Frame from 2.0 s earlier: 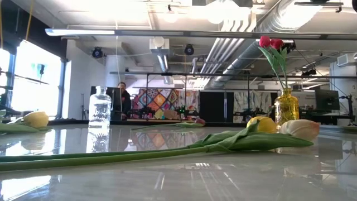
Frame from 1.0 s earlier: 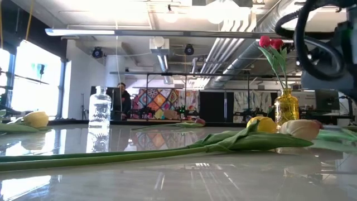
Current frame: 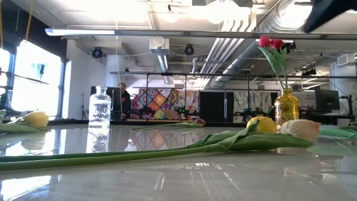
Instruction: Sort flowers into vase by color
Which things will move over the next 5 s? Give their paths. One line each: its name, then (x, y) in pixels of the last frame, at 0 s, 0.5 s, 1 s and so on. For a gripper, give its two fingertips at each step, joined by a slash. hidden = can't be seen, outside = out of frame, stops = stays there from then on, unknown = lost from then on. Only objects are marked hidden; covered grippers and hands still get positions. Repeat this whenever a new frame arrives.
dark purple tulip: (331, 132) (331, 132) (331, 132) (332, 134) (310, 102) (288, 52) (277, 22) (276, 20) (279, 27) (280, 23) (282, 31)
robot's right gripper: (303, 32)/(303, 32) (333, 89)/(342, 91) (305, 119)/(316, 122) (309, 133)/(320, 136) (300, 123)/(301, 123) (265, 42)/(265, 42) outside outside (274, 10)/(274, 10) (274, 1)/(274, 1) (275, 14)/(275, 14)

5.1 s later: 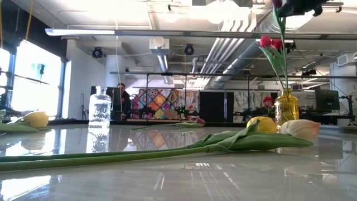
dark purple tulip: (282, 34) (282, 60) (284, 63) (288, 61) (292, 58) (293, 57) stops
yellow glass vase: (287, 111) (287, 111) (296, 110) stops
red tulip: (274, 66) (274, 66) (279, 63) (281, 61) stops
red tulip: (282, 67) (283, 67) (287, 67) (291, 66) (294, 65) stops
robot's right gripper: (274, 18)/(274, 18) (276, 47)/(276, 47) (277, 51)/(277, 51) (276, 44)/(278, 45) (274, 34)/(281, 37) (275, 36)/(281, 39) (277, 29)/(283, 33) (281, 22)/(287, 27) (280, 25)/(286, 30) (283, 32)/(289, 36) (281, 30)/(287, 36)

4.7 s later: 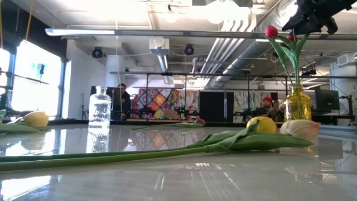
dark purple tulip: (296, 55) (295, 55) (295, 55) (295, 55) (295, 55) (295, 55) (294, 55) (292, 56) (288, 59) stops
dark purple tulip: (178, 124) (178, 124) (178, 124) (178, 124) (178, 124) (178, 124) (178, 125) (178, 122) (185, 105) (193, 79) (202, 53)
robot's left gripper: outside outside outside (183, 44)/(188, 37) (179, 102)/(185, 98) (163, 126)/(170, 125) (163, 128)/(165, 128) (164, 126)/(164, 126) (170, 105)/(170, 105) (181, 79)/(181, 79) (188, 60)/(188, 60)
robot's right gripper: (283, 32)/(289, 36) (281, 30)/(287, 35) (281, 30)/(286, 35) (281, 30)/(286, 35) (280, 30)/(286, 35) (281, 31)/(286, 36) (281, 31)/(286, 37) (282, 34)/(288, 41) (291, 10)/(297, 17) stops

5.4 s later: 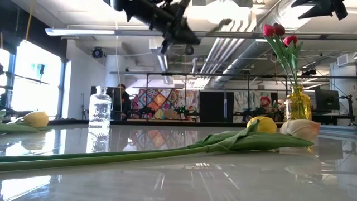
dark purple tulip: (209, 32) (210, 18) (218, 9) (235, 6) (243, 4) (248, 5) (263, 6) (278, 7) (292, 9) (307, 12) (315, 17)
robot's left gripper: (199, 42)/(199, 42) (209, 13)/(209, 13) outside outside outside outside outside outside stops
robot's right gripper: (291, 10)/(298, 20) outside/(289, 5) outside outside outside outside outside outside outside outside outside

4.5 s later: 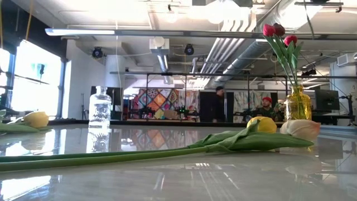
dark purple tulip: (307, 12) (315, 17) (323, 21) (314, 25) (301, 29) (293, 35) (294, 47) (296, 54) (298, 59) (299, 58) (300, 56)
robot's right gripper: outside outside outside (295, 10)/(295, 10) (286, 24)/(286, 24) (288, 33)/(288, 33) (291, 49)/(291, 49) (290, 61)/(290, 61) (294, 65)/(294, 65) (294, 63)/(294, 63) (292, 57)/(299, 61)

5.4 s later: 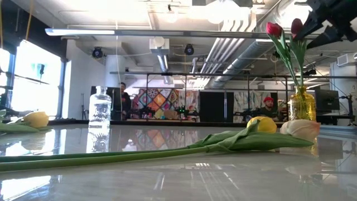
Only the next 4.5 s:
robot's right gripper: (294, 42)/(306, 49) (302, 22)/(314, 29) (305, 1)/(315, 6) outside outside outside outside outside outside outside

